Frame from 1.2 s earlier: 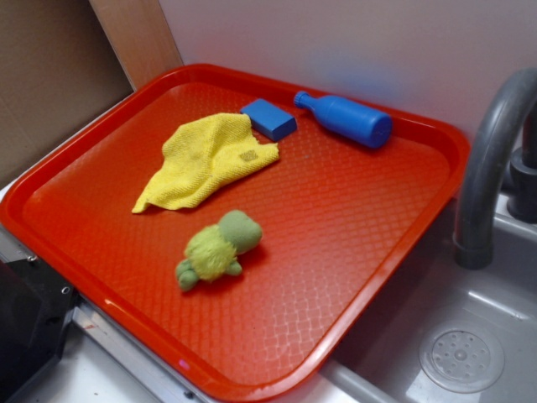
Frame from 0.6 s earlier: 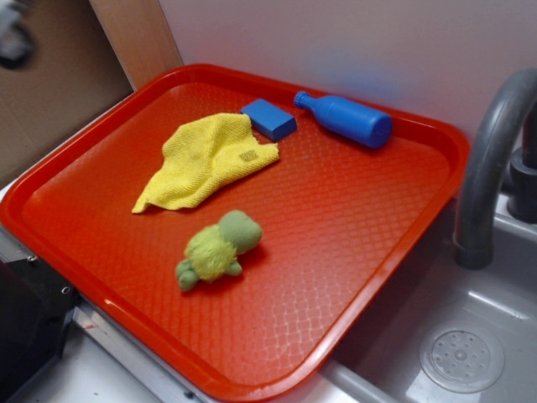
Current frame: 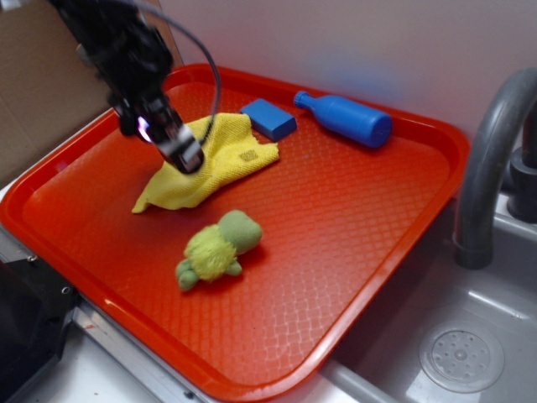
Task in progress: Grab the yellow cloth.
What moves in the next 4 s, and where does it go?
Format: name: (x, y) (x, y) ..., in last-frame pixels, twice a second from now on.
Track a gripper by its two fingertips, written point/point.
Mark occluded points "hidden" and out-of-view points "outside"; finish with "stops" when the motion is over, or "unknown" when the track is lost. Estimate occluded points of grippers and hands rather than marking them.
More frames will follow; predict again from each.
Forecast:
yellow cloth: (206, 160) (206, 160) (205, 160) (205, 160) (205, 160) (206, 160) (207, 161) (197, 156) (186, 151)
robot's right gripper: (157, 134)/(190, 154) (181, 164)/(200, 181) (151, 135)/(161, 142) (107, 6)/(118, 8) (167, 90)/(193, 108) (163, 104)/(202, 128) (198, 135)/(229, 148) (195, 140)/(215, 148) (144, 88)/(156, 94)

